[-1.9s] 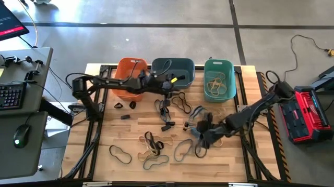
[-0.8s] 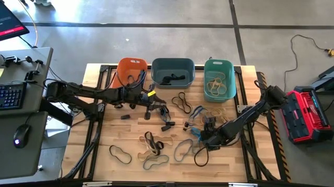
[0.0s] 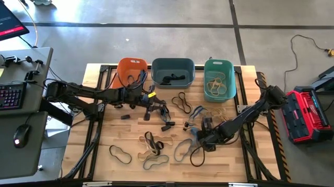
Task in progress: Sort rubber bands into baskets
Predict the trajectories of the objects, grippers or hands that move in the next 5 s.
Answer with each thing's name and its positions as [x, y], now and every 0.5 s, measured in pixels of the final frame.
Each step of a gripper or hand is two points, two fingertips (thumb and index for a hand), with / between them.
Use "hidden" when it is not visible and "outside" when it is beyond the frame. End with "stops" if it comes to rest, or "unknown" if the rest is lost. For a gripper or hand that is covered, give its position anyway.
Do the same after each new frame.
bright blue rubber band: [196, 133] [192, 129] [183, 119] [181, 111] [177, 111] [172, 111] [168, 111] [159, 102] [144, 84] [137, 79] [136, 81]
robot's left gripper: [166, 105]/[165, 108] [165, 109]/[165, 112] [164, 112]/[164, 115] [164, 113]/[163, 116] [164, 108]/[164, 111] [169, 106]/[170, 113] [170, 108]/[170, 112] [164, 105]/[164, 105] [147, 82]/[147, 82] [136, 74]/[136, 74] [135, 79]/[135, 79]
robot's right gripper: [201, 134]/[201, 134] [196, 123]/[196, 123] [185, 112]/[185, 112] [183, 105]/[183, 105] [175, 103]/[175, 103] [174, 103]/[174, 103] [172, 106]/[172, 106] [171, 108]/[173, 105] [172, 106]/[173, 103] [175, 104]/[175, 104] [175, 106]/[175, 106]

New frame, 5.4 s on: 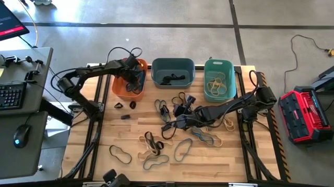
robot's left gripper: [135, 81]/[135, 81] [134, 77]/[136, 80] [136, 74]/[138, 77] [135, 91]/[136, 94] [128, 110]/[128, 112] [127, 111]/[126, 116] [125, 113]/[124, 119] [124, 115]/[124, 117] [136, 109]/[136, 109] [152, 81]/[152, 81] [164, 71]/[164, 71]
robot's right gripper: [174, 106]/[174, 106] [174, 107]/[174, 107] [175, 107]/[175, 107] [176, 108]/[176, 108] [176, 110]/[176, 110] [176, 110]/[176, 110] [176, 110]/[176, 110] [176, 110]/[176, 110] [177, 113]/[177, 113] stops

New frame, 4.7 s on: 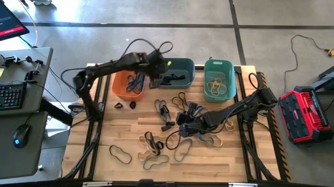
human hand: outside [141, 186]/[147, 180] [141, 183]/[148, 174] [140, 181]/[148, 171] [141, 180]/[147, 169] [142, 182]/[149, 171] [143, 183]/[151, 174] [145, 184]/[153, 177] outside outside outside
robot's left gripper: [158, 75]/[159, 75] [164, 72]/[164, 72] [163, 75]/[163, 75] [162, 76]/[162, 76] [162, 75]/[162, 77] [158, 72]/[158, 74] [169, 64]/[169, 64] [172, 67]/[172, 67] [170, 79]/[170, 79] [169, 93]/[169, 93] [165, 105]/[165, 105]
robot's right gripper: [178, 114]/[178, 114] [178, 114]/[178, 114] [178, 114]/[178, 114] [178, 115]/[178, 115] [178, 115]/[178, 115] [178, 115]/[178, 115] [176, 111]/[176, 111] [179, 114]/[179, 114] [187, 118]/[187, 118] [203, 122]/[203, 121] [215, 119]/[218, 114]

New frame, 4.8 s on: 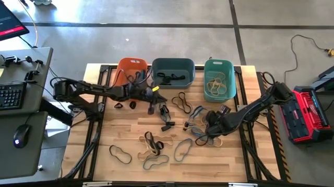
tan rubber band: [212, 115] [212, 115] [212, 115] [212, 115] [212, 115] [212, 115] [212, 115] hidden hidden [213, 88] [214, 88]
robot's left gripper: [167, 101]/[167, 101] [162, 109]/[162, 109] [161, 114]/[161, 114] stops
robot's right gripper: [213, 119]/[214, 116] [218, 117]/[220, 113] [219, 118]/[219, 117] [215, 119]/[215, 119] [216, 119]/[217, 116] [219, 119]/[219, 116] [219, 122]/[219, 122] [217, 106]/[217, 106] [216, 86]/[216, 86] [225, 74]/[225, 74] [219, 81]/[219, 81]

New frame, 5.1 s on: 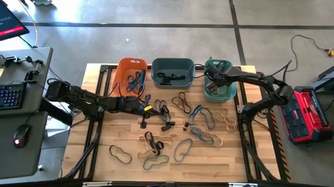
blue rubber band: [208, 118] [208, 118] [208, 118] [208, 118] [208, 118] [208, 118] [204, 118] [196, 117] [183, 117] [178, 117] [176, 117]
robot's left gripper: [161, 114]/[161, 114] [161, 114]/[161, 114] [161, 115]/[161, 115] [161, 114]/[161, 114] [161, 116]/[161, 116] [161, 116]/[161, 116] [160, 116]/[160, 116] [160, 117]/[160, 117] [162, 117]/[162, 121] [167, 114]/[167, 120] [169, 113]/[169, 119]
robot's right gripper: [219, 82]/[219, 82] [218, 86]/[220, 85] [217, 80]/[217, 79] [205, 92]/[205, 92] [198, 117]/[200, 113] [203, 117]/[206, 114] [203, 118]/[203, 117] [197, 118]/[197, 118] [182, 118]/[182, 118] [177, 118]/[177, 118] [175, 117]/[175, 117]

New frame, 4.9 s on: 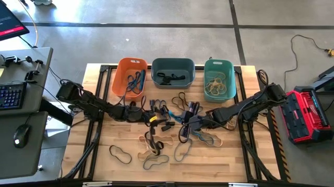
blue rubber band: [176, 117] [175, 120] [174, 122] [165, 112] [142, 83] [136, 79] [136, 79] stops
robot's left gripper: [168, 114]/[169, 119] [169, 111]/[169, 117] [169, 115]/[169, 115] [163, 103]/[163, 103] [144, 76]/[144, 76] [132, 71]/[132, 71] [131, 73]/[131, 73] [133, 71]/[133, 71] [138, 69]/[139, 72] [147, 78]/[147, 78] [148, 99]/[148, 99]

